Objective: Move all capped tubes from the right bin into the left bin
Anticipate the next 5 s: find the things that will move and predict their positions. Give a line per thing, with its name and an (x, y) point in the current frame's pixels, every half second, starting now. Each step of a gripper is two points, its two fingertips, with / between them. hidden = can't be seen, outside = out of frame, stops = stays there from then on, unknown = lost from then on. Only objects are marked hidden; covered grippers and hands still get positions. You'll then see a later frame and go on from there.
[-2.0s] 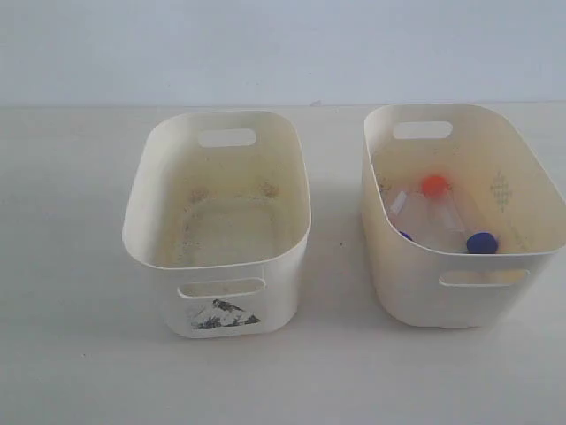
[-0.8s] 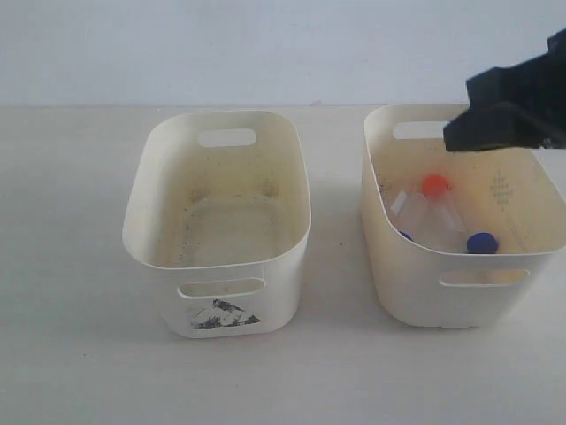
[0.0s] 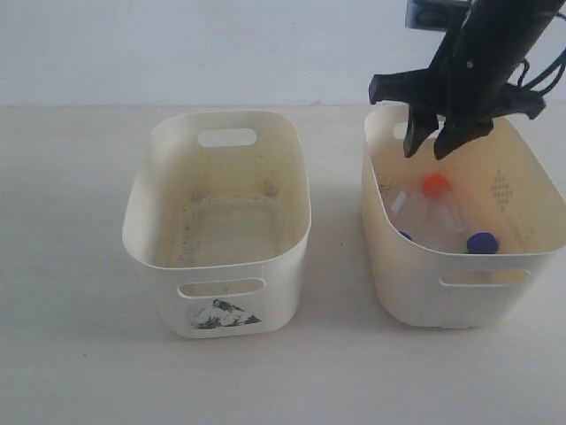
clear tube with blue cap: (409, 220) (409, 220) (409, 220) (409, 220) (409, 220) (411, 225) (413, 143) (262, 132) (215, 174) (206, 197) (196, 220)
robot's right gripper: (405, 147)/(436, 150) (388, 199)/(409, 204) (397, 196)/(433, 206) (395, 214)/(426, 223) (398, 217)/(428, 224) (398, 229)/(424, 236) (396, 100)/(425, 105) (211, 72)/(243, 78) (193, 117)/(239, 121) (309, 54)/(345, 58) (449, 124)/(451, 124)

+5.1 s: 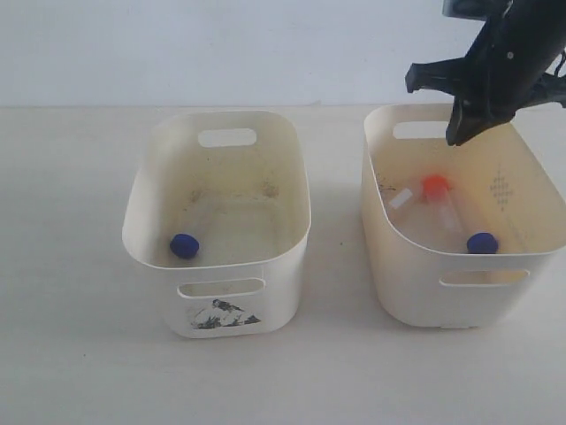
clear tube with orange cap: (443, 209) (443, 209) (443, 209) (443, 209) (441, 210) (442, 213) (443, 213) (445, 184) (425, 87) (339, 73) (236, 167)
robot's right gripper: (451, 137)/(452, 138) (417, 165)/(445, 168) (412, 187)/(443, 190) (394, 194)/(446, 196) (398, 199)/(451, 199) (405, 209)/(458, 207) (406, 224)/(459, 220) (422, 213)/(448, 212) (429, 79)/(459, 80) (310, 62)/(340, 66) (218, 170)/(259, 170)

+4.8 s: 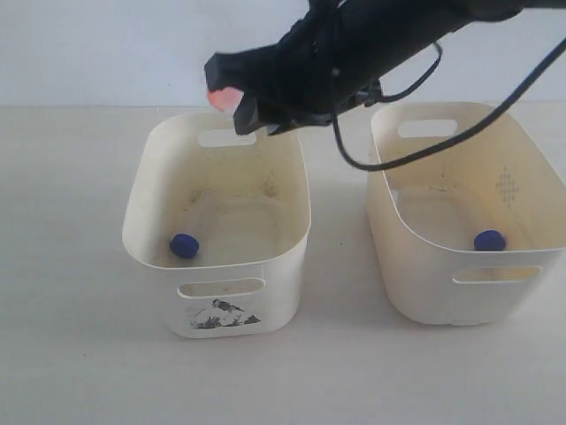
clear tube with orange cap: (244, 107) (223, 258) stops
clear tube with orange cap: (389, 205) (389, 205) (389, 205) (389, 205) (389, 205) hidden hidden hidden hidden hidden (392, 219)
clear tube with blue cap: (478, 220) (478, 220) (478, 220) (478, 220) (478, 220) (472, 219) (466, 218) (460, 216) (454, 215) (449, 215) (449, 215)
cream bin with checkered mark: (468, 212) (468, 212) (468, 212) (468, 212) (468, 212) (463, 212) (459, 212) (455, 212) (450, 212) stops
robot's right gripper: (236, 120)/(266, 122) (214, 163)/(263, 162) (370, 83)/(385, 87) (395, 136)/(396, 137) (390, 171)/(414, 184) (396, 202)/(424, 217) (370, 198)/(403, 212) (369, 201)/(403, 216) (369, 215)/(403, 228) (359, 221)/(393, 233) (373, 226)/(396, 234)

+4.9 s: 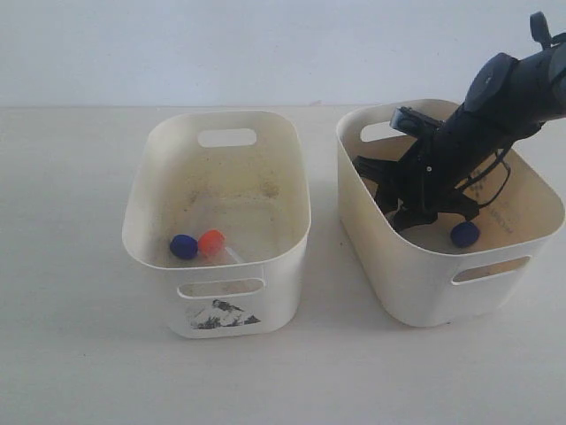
clear tube with orange cap: (223, 260) (223, 260) (223, 260) (223, 260) (223, 260) (216, 271) (213, 280) (215, 283) stops
clear tube with orange cap: (391, 219) (394, 219) (408, 169) (355, 106) (266, 125) (241, 196) (255, 223) (269, 225) (278, 227) stops
robot's right gripper: (372, 227)/(394, 234) (377, 222)/(400, 229) (389, 172)/(413, 177) (366, 48)/(391, 58) (221, 110)/(250, 114) (195, 144)/(239, 144) (346, 72)/(362, 67) (410, 154)/(425, 148) (439, 220)/(455, 216) (430, 219)/(446, 216) (412, 207)/(448, 201)

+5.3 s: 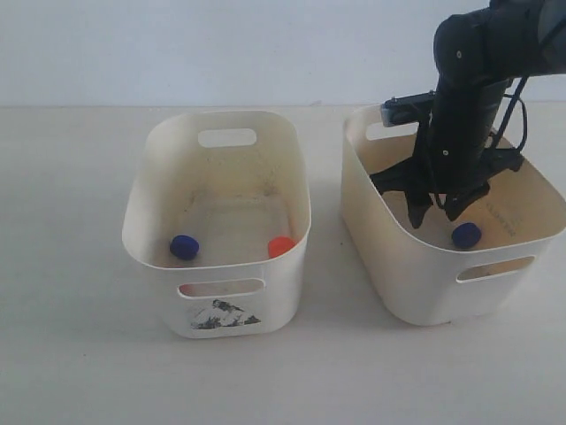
clear tube with blue cap: (449, 215) (456, 213) (464, 207) (472, 202) (478, 203) (481, 172) (415, 191) (333, 225) (250, 259) stops
cream bin with checkered mark: (451, 212) (460, 209) (472, 206) (479, 202) stops
robot's right gripper: (412, 220)/(449, 213) (426, 213)/(462, 203) (446, 216)/(480, 200) (460, 216)/(490, 196) (478, 224)/(497, 208) (470, 189)/(496, 178) (355, 90)/(385, 89) (223, 148)/(255, 144) (213, 167)/(260, 156) (487, 77)/(533, 70) (527, 106)/outside

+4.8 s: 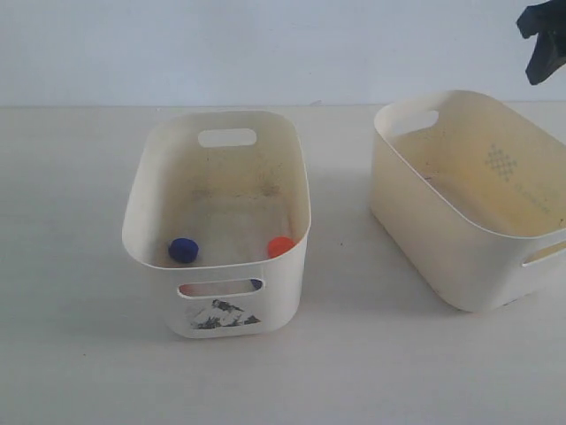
cream bin with checkered mark: (478, 200) (477, 200) (470, 182) (470, 177) (467, 179) (461, 183) stops
robot's right gripper: (529, 75)/outside (534, 157)/outside (539, 180)/(543, 181) (538, 179)/(542, 179) (536, 164)/(540, 164) (537, 174)/(542, 174) (510, 170)/(564, 177) outside outside outside outside

